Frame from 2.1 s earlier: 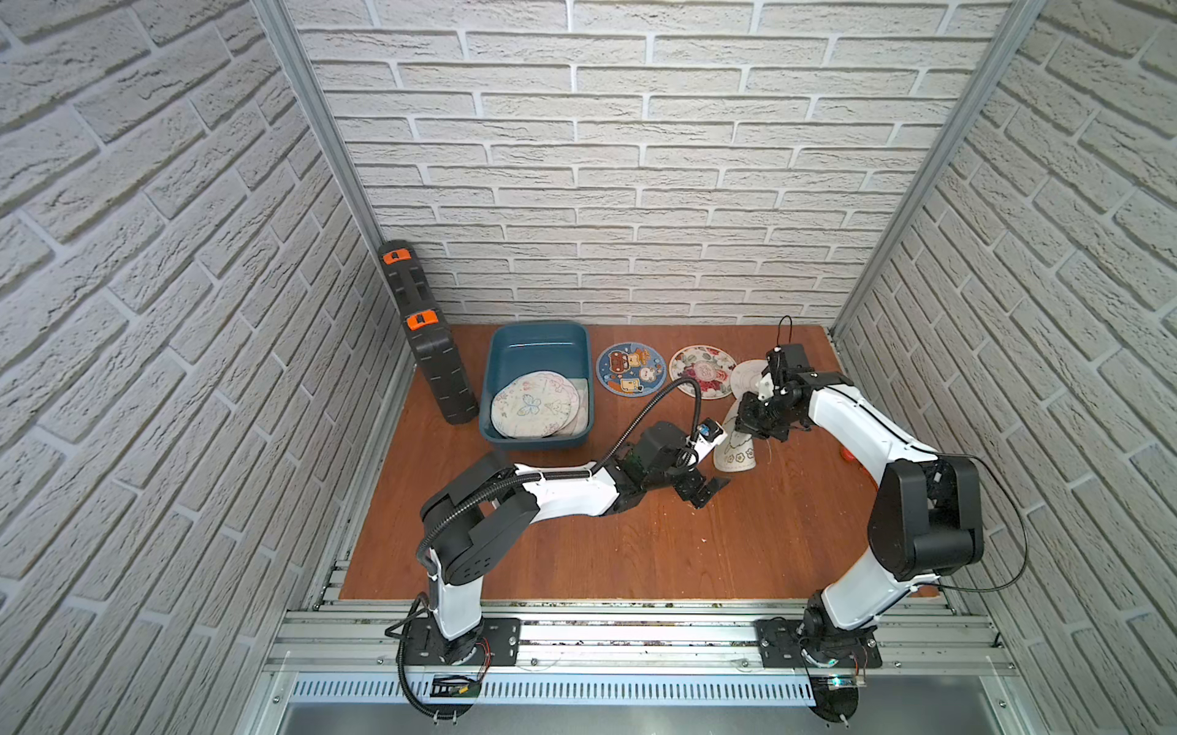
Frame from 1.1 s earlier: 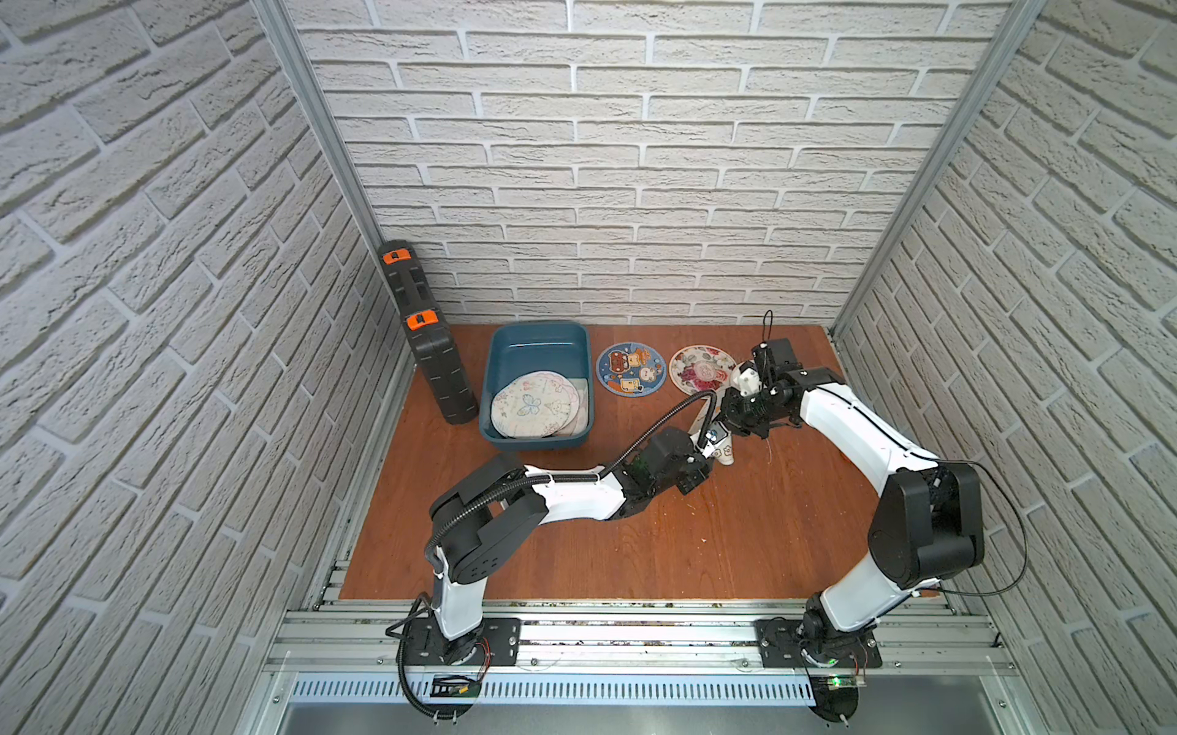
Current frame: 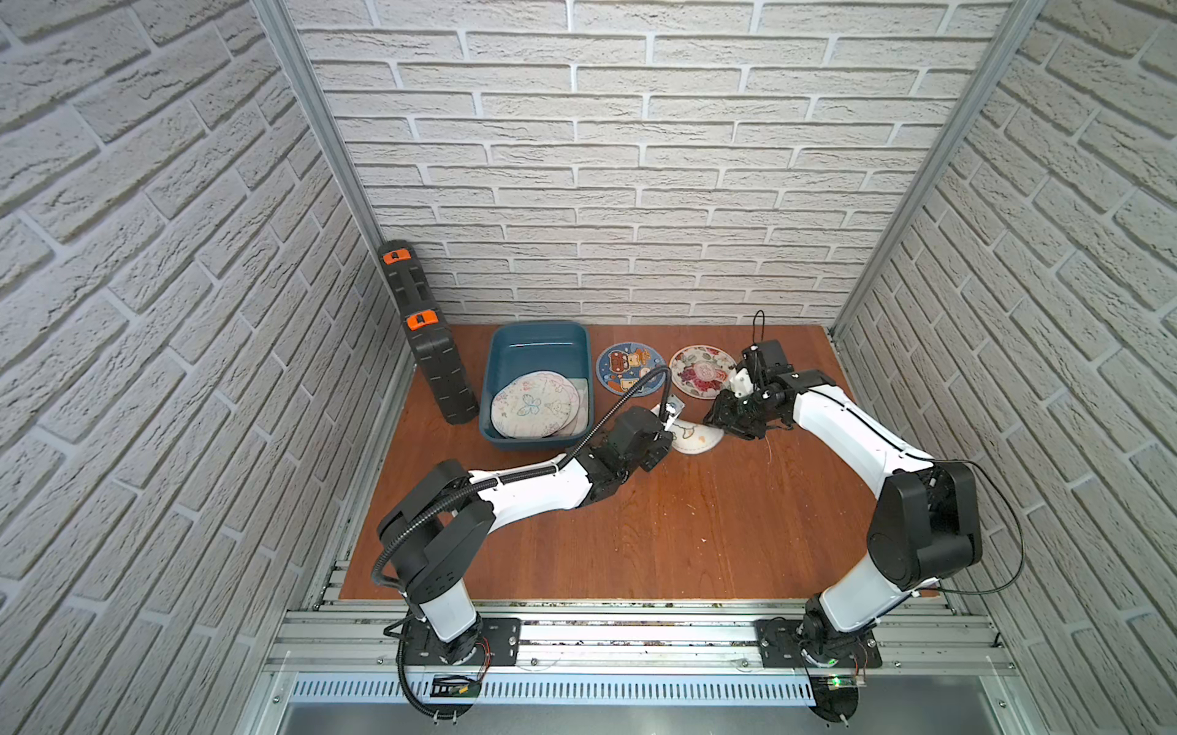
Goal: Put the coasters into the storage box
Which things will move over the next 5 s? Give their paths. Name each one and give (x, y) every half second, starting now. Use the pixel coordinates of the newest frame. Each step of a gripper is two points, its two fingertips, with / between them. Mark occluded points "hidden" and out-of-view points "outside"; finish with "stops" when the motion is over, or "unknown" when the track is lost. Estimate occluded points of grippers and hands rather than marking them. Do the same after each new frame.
cream coaster with line drawing: (693, 434) (638, 393) (561, 373) (548, 393) (540, 402) stops
robot's left gripper: (654, 422)/(656, 423) (604, 401)/(605, 402) (535, 386)/(537, 386) (532, 411)/(534, 412) (514, 405)/(552, 416) (526, 398)/(569, 404) (578, 402)/(619, 410) (637, 410)/(674, 420) stops
robot's right gripper: (706, 422)/(722, 429) (721, 419)/(740, 427) (723, 426)/(740, 433) (722, 427)/(739, 435) (721, 431)/(738, 438) (721, 434)/(738, 440) (719, 434)/(736, 441) (760, 415)/(775, 425) (784, 407)/(797, 419) (797, 400)/(808, 412) (787, 391)/(798, 402)

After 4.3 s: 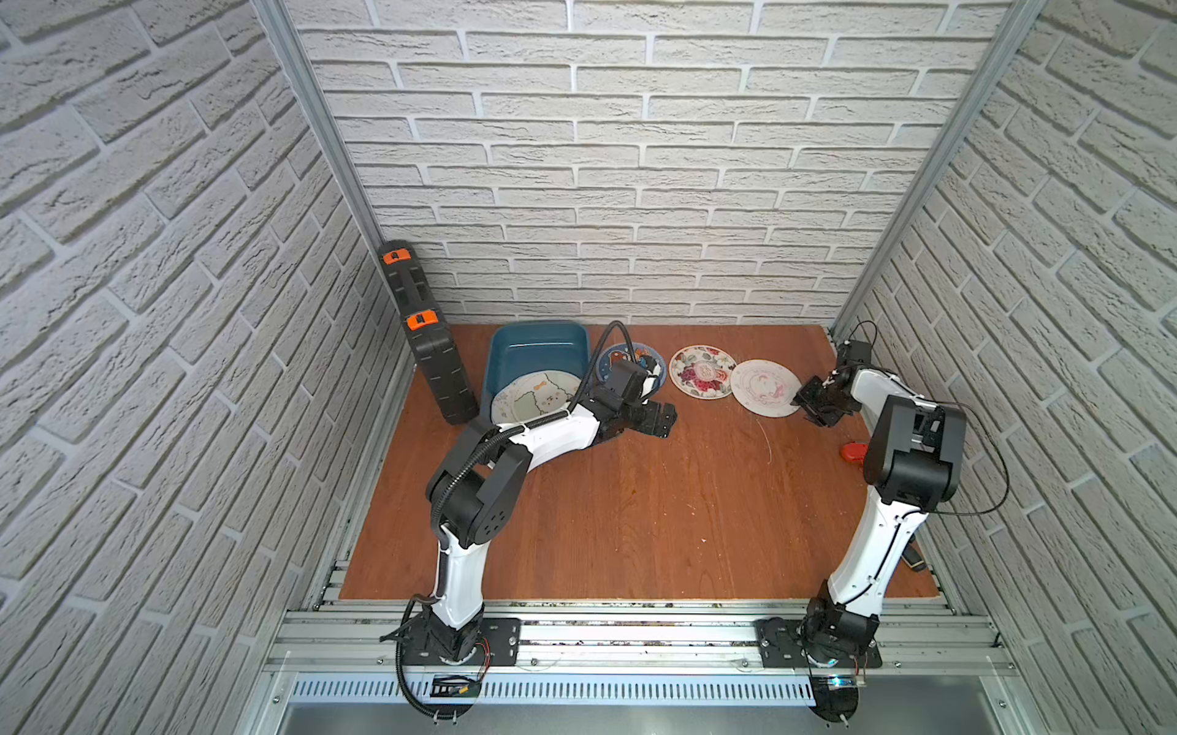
pale pink coaster: (765, 388) (757, 384) (749, 381) (744, 379) stops
robot's left gripper: (639, 408)/(676, 418) (639, 406)/(676, 417) (638, 406)/(675, 417) (638, 405)/(674, 416) (649, 393)/(685, 404) (674, 390)/(706, 405) (684, 384)/(716, 395) (674, 382)/(707, 385) stops
robot's right gripper: (794, 404)/(806, 416) (793, 394)/(803, 406) (778, 392)/(786, 400) (770, 396)/(774, 399) (768, 390)/(780, 401) (766, 391)/(779, 401) (759, 393)/(771, 403) (752, 399)/(763, 409) (744, 399)/(755, 408) (723, 401)/(733, 409) (731, 367)/(746, 377)

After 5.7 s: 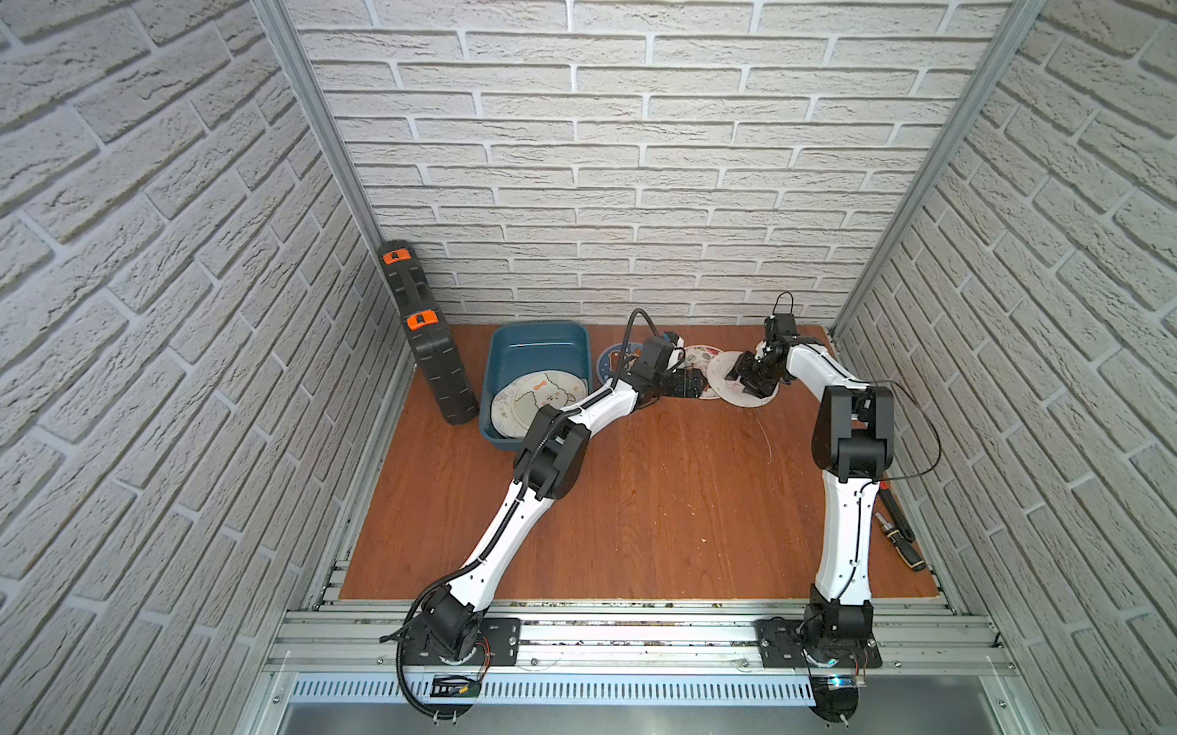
red floral coaster: (699, 371) (699, 371) (697, 371) (696, 372) (693, 377) (692, 397) (692, 410) (683, 410) (639, 392) (576, 371) (552, 379)
robot's left gripper: (677, 383)/(709, 384) (683, 385)/(714, 382) (698, 391)/(716, 387) (705, 394)/(706, 394) (702, 404)/(703, 404) (700, 421)/(701, 421) (702, 426)/(703, 426) (684, 416)/(685, 417) (649, 408)/(650, 408) (575, 369)/(577, 369) (555, 397)/(557, 397)
robot's right gripper: (727, 378)/(743, 390) (724, 379)/(739, 390) (723, 379)/(737, 390) (723, 380)/(737, 390) (724, 382)/(738, 393) (730, 396)/(746, 405) (741, 406)/(758, 415) (732, 414)/(749, 423) (712, 406)/(729, 414) (700, 404)/(718, 411) (696, 409)/(714, 415)

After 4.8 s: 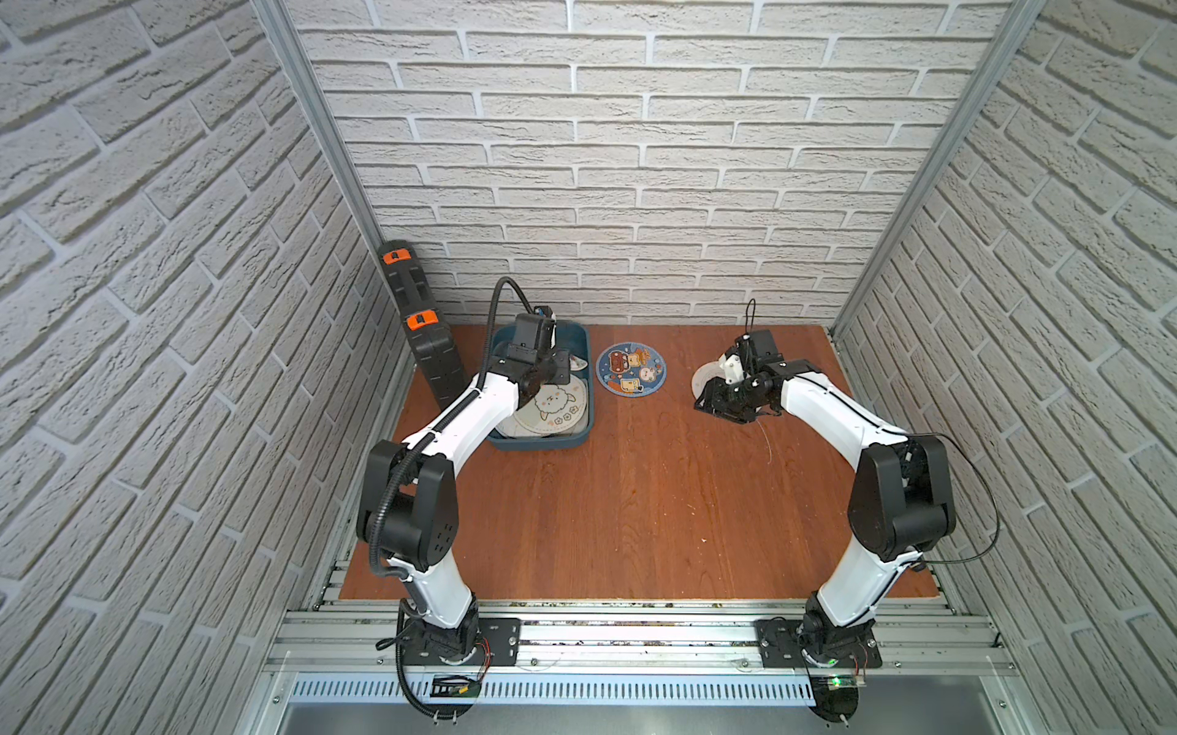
red floral coaster: (555, 366) (548, 399) stops
robot's left gripper: (558, 364)/(559, 364) (552, 419)/(553, 419) (533, 426)/(574, 423) (574, 398)/(618, 405) (638, 399)/(677, 407) (662, 395)/(699, 400) (673, 395)/(708, 399) (677, 394)/(711, 396) (681, 392)/(714, 390) (684, 393)/(712, 390) (694, 397)/(699, 396)
robot's right gripper: (696, 407)/(714, 413) (696, 410)/(714, 416) (694, 412)/(712, 419) (693, 417)/(711, 423) (707, 415)/(725, 422) (734, 412)/(751, 422) (751, 410)/(766, 421) (755, 400)/(769, 411) (745, 395)/(755, 403) (725, 396)/(733, 402) (721, 397)/(728, 402)

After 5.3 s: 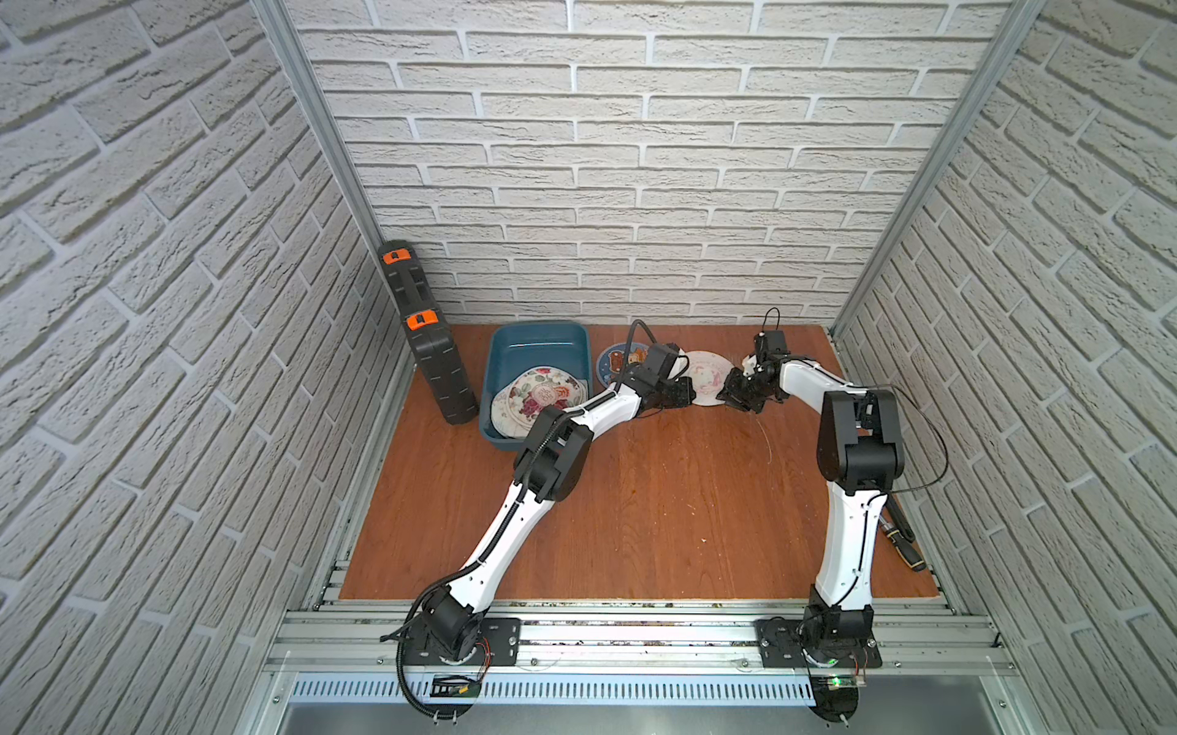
pale pink coaster: (706, 379) (705, 379) (704, 379) (699, 375) (697, 377) (703, 381) (710, 385) (699, 398) (692, 404) (675, 404) (624, 378)
robot's left gripper: (695, 397)/(698, 397) (680, 395)/(696, 393) (667, 388)/(690, 384) (671, 388)/(695, 384) (672, 389)/(694, 385) (659, 416)/(689, 424) (678, 414)/(708, 446) (673, 411)/(698, 437) (685, 418)/(687, 420) (673, 418)/(674, 419) (615, 379)/(616, 380)
robot's right gripper: (717, 398)/(724, 403) (718, 396)/(727, 403) (732, 391)/(741, 398) (709, 385)/(719, 391) (701, 392)/(702, 393) (706, 395)/(706, 395) (710, 402)/(711, 403) (699, 413)/(700, 413) (690, 418)/(691, 418) (691, 414)/(701, 419) (724, 399)/(747, 407)

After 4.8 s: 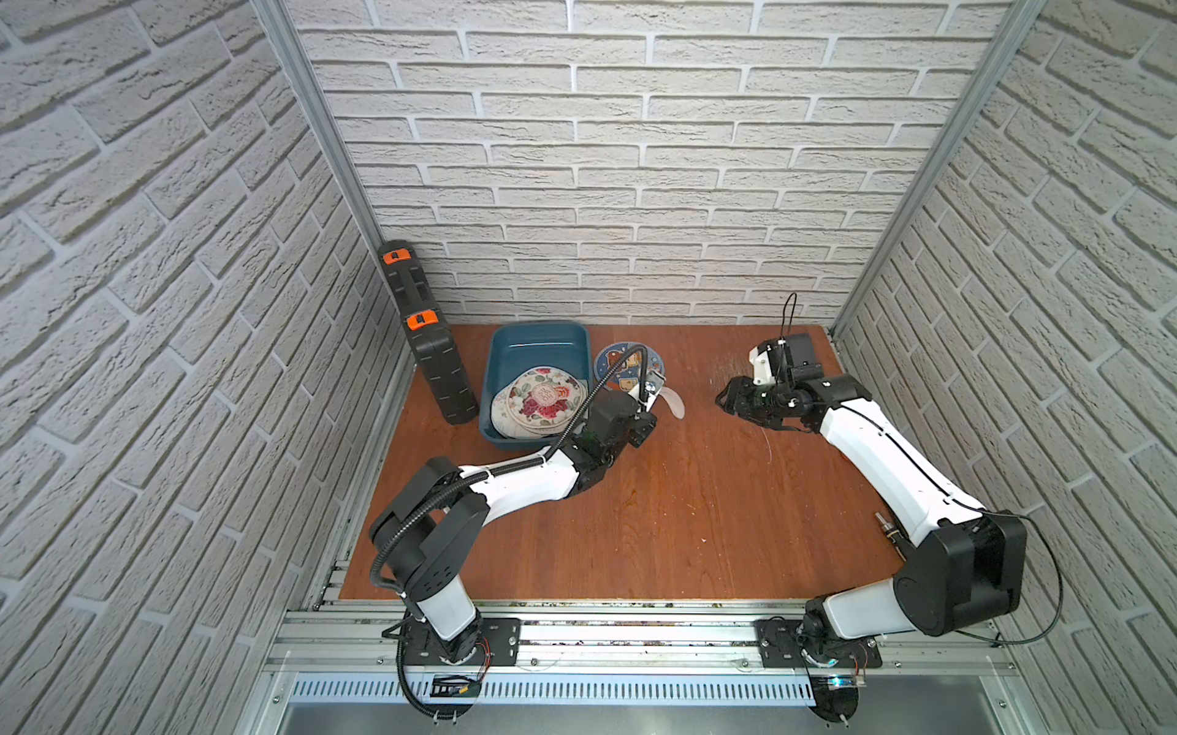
pale pink coaster: (657, 397) (576, 349) (550, 386) (541, 394) stops
robot's left gripper: (641, 396)/(643, 396) (562, 355)/(563, 356) (539, 387)/(541, 387) (542, 406)/(549, 408) (536, 396)/(577, 404) (589, 376)/(628, 384) (615, 381)/(651, 388) (609, 379)/(644, 378) (611, 378)/(645, 376) (612, 380)/(646, 378) (623, 401)/(658, 413)
robot's right gripper: (717, 401)/(737, 409) (720, 404)/(744, 413) (709, 414)/(731, 422) (705, 414)/(726, 422) (694, 408)/(713, 417) (681, 391)/(695, 401) (672, 385)/(684, 395) (662, 368)/(672, 379) (645, 366)/(654, 376) (646, 380)/(646, 380) (658, 383)/(658, 383)

